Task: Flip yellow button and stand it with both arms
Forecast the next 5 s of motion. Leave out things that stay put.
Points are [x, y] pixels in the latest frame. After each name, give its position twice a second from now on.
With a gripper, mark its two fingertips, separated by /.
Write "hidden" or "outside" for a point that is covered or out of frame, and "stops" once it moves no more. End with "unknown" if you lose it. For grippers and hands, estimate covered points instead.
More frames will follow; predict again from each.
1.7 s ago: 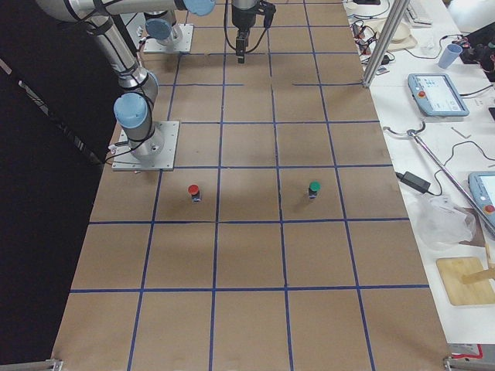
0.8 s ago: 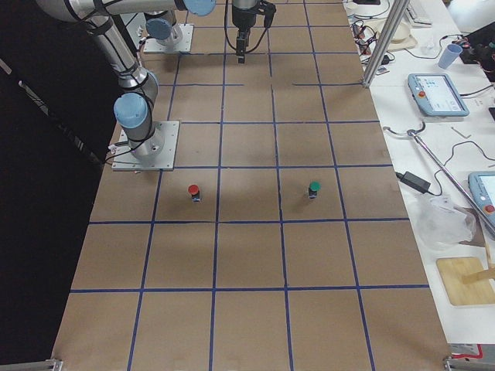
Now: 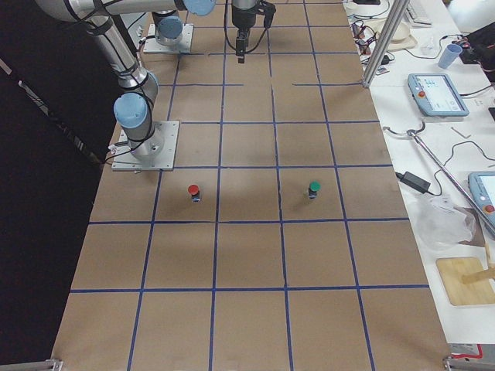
robot's left gripper: outside outside outside/[247, 0] [255, 0]/[245, 4] [252, 1]/[243, 6] [253, 2]/[244, 6] [253, 2]/[244, 7] [252, 4]/[246, 7] [251, 3]/[247, 5] [252, 1]/[248, 3] [259, 7]/[255, 7]
robot's right gripper: [246, 48]/[242, 63] [246, 48]/[241, 63] [246, 47]/[241, 63] [246, 47]/[242, 63] [246, 47]/[242, 62] [246, 47]/[242, 62] [244, 46]/[239, 62] [243, 46]/[239, 62] [244, 46]/[239, 62] [241, 43]/[236, 59] [248, 28]/[234, 44]

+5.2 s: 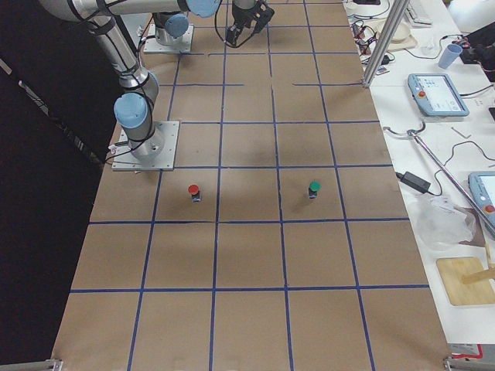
robot's left gripper: [261, 8]/[258, 7] [265, 4]/outside outside outside outside stops
robot's right gripper: [252, 24]/[235, 38] [259, 14]/[237, 24] [262, 4]/[239, 13] outside/[248, 3] outside/[249, 1] outside outside outside outside outside outside

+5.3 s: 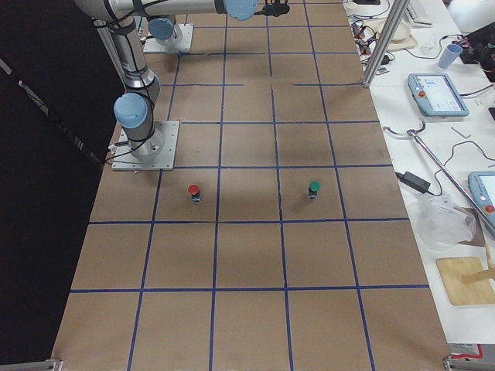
yellow push button: hidden hidden hidden [250, 74] [252, 103] [255, 135] [257, 165] [254, 175] [254, 183] stops
robot's left gripper: outside outside outside [251, 4]/[252, 3] outside outside outside outside stops
robot's right gripper: outside [277, 1]/[266, 3] [265, 30]/[257, 37] [257, 63]/[254, 72] [260, 108]/[263, 117] [259, 140]/[267, 147] [255, 158]/[263, 163] [250, 169]/[260, 172] [250, 177]/[259, 179] [249, 179]/[258, 181] [248, 180]/[258, 182]

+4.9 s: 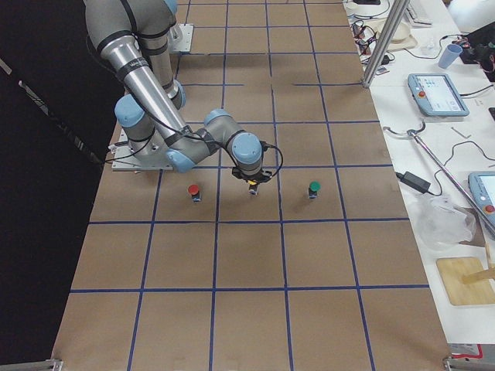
robot's right gripper: [248, 180]/[257, 182] [248, 181]/[258, 183] [245, 183]/[255, 186] [240, 180]/[257, 184] [244, 176]/[264, 183] [238, 147]/[257, 162] [234, 107]/[240, 126] [238, 81]/[235, 99] [242, 61]/[238, 79] [247, 46]/[245, 61] [241, 51]/[238, 65]

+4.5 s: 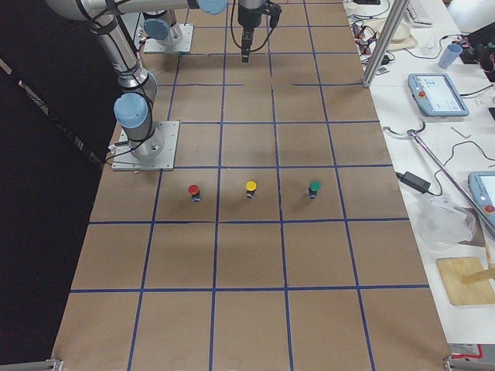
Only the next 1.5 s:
robot's right gripper: [248, 47]/[245, 61] [241, 51]/[238, 65] [243, 58]/[238, 73] [243, 58]/[238, 73]

